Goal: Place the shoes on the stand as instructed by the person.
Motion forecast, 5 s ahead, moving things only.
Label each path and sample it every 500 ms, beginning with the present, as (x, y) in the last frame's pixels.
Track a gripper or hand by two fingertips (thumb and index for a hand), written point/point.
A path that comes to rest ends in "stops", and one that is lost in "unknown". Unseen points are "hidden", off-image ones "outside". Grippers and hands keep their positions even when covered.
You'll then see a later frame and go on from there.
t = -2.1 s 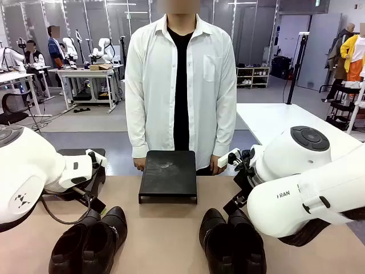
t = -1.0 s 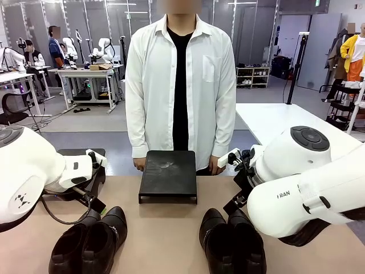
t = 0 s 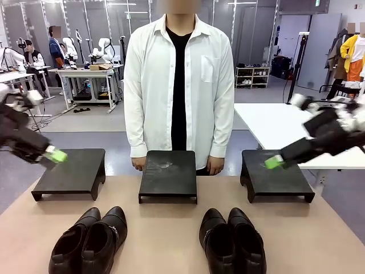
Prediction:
hand on the left: (143, 167)/(141, 171) (143, 167)/(141, 171) (144, 166)/(142, 170) (140, 151)/(137, 155) (126, 115)/(123, 119) (143, 128)/(145, 138) (146, 135)/(149, 147) (146, 137)/(150, 148) (148, 135)/(149, 146) (151, 134)/(150, 145) (153, 133)/(151, 144)
hand on the right: (208, 171)/(211, 175) (208, 170)/(211, 175) (211, 170)/(213, 174) (214, 170)/(216, 174) (215, 171)/(217, 175) (204, 168)/(207, 173) (204, 165)/(206, 170) (204, 164)/(207, 168) (206, 168)/(207, 173) (211, 168)/(212, 173) (217, 167)/(218, 172)
robot's left gripper: (65, 161)/(57, 167) outside outside outside outside outside outside outside outside outside (45, 219)/(13, 224)
robot's right gripper: (281, 168)/(267, 166) outside outside outside outside stops

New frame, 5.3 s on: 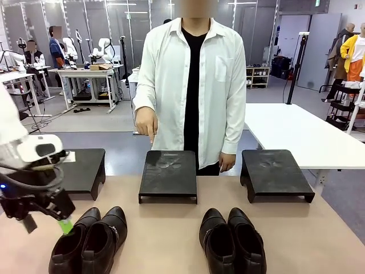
pair of black shoes: (87, 243) (87, 243) (87, 243) (87, 243) (87, 243) (87, 243) (87, 243) (83, 229) (81, 217) (90, 213) (98, 208)
hand on the left: (155, 132)/(152, 144) (151, 134)/(149, 144) (147, 132)/(148, 143) (145, 132)/(147, 143) (146, 132)/(147, 142) (148, 132)/(148, 142) stops
hand on the right: (220, 167)/(221, 172) (206, 168)/(207, 174) (205, 168)/(206, 173) (201, 168)/(203, 174) (201, 168)/(203, 173) stops
robot's left gripper: (68, 231)/(35, 230) (97, 227)/(63, 229) (105, 229)/(73, 233) (102, 234)/(70, 237) (101, 239)/(77, 242) (94, 247)/(82, 248) (90, 247)/(87, 248) (88, 232)/(84, 232) (85, 218)/(81, 218) (84, 220)/(80, 220) (100, 210)/(97, 210)

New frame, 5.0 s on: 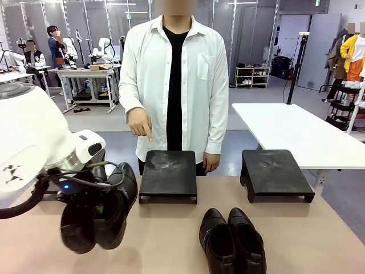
pair of black shoes: (98, 208) (124, 182) (153, 166) (160, 161) (166, 158) (169, 160) (168, 164) stops
hand on the left: (150, 131)/(151, 141) (152, 129)/(154, 140) (152, 129)/(154, 140) outside outside outside (153, 124)/(155, 135) outside outside outside outside
hand on the right: (204, 167)/(206, 172) (205, 167)/(206, 172) (205, 166)/(206, 171) (205, 165)/(206, 170) (204, 164)/(205, 170) (205, 164)/(206, 169) (204, 164)/(206, 169) (206, 165)/(207, 170) (210, 166)/(211, 172) (217, 166)/(218, 172) (225, 166)/(226, 171)
robot's left gripper: (100, 210)/(97, 210) (127, 185)/(124, 185) (153, 168)/(151, 168) (160, 166)/(157, 166) (167, 162)/(165, 161) (169, 163)/(167, 163) (172, 165)/(163, 164) (175, 161)/(162, 161) (181, 157)/(158, 156) stops

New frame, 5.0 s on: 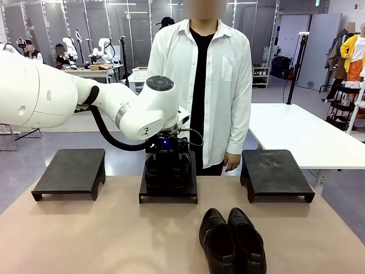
hand on the left: outside outside outside (149, 163)/(146, 167) (146, 169)/(142, 174) (144, 174)/(141, 180) (143, 177)/(140, 182) (140, 175)/(137, 182) (137, 175)/(133, 182) (139, 175)/(135, 182) (140, 174)/(136, 181)
hand on the right: (225, 166)/(226, 171) (222, 166)/(223, 171) (219, 166)/(220, 172) (216, 166)/(217, 172) (211, 165)/(213, 170) (209, 163)/(210, 169) (209, 160)/(210, 166) (230, 104)/(244, 103) (238, 119)/(253, 126) (231, 124)/(247, 134) (230, 125)/(247, 136)
robot's left gripper: (180, 157)/(157, 157) (180, 157)/(157, 157) (176, 155)/(153, 154) (134, 153)/(109, 153) (52, 166)/(35, 177) outside outside outside stops

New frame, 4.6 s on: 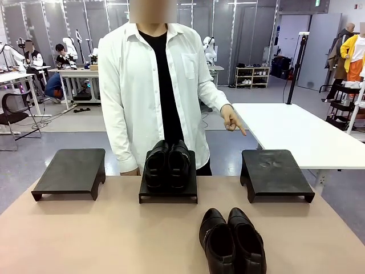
hand on the right: (229, 124)/(246, 135) (230, 125)/(247, 136) (234, 126)/(251, 136) (237, 125)/(254, 136) (239, 125)/(256, 136) stops
robot's right gripper: outside outside outside outside (316, 189)/(288, 173) (274, 207)/(241, 197) (257, 221)/(225, 216) (250, 238)/(218, 235) (240, 254)/(216, 254) (233, 257)/(227, 257) (237, 255)/(232, 255)

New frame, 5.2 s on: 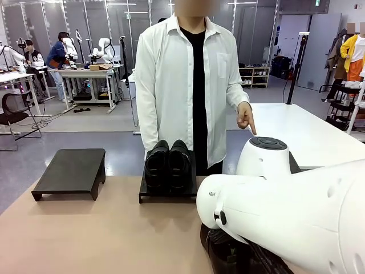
pair of black shoes: (236, 243) (241, 230) (244, 212) (254, 205) (270, 193) (292, 164) (290, 153) (286, 153) (285, 156) (281, 156) (279, 156)
robot's right gripper: (238, 254)/(235, 254) (246, 234)/(243, 234) (247, 215)/(243, 215) (251, 221)/(247, 221) (275, 194)/(272, 194) (299, 166)/(296, 166) (294, 156)/(291, 156) (289, 156)/(287, 156) (289, 159)/(287, 159) (284, 160)/(282, 160) (281, 159)/(279, 159)

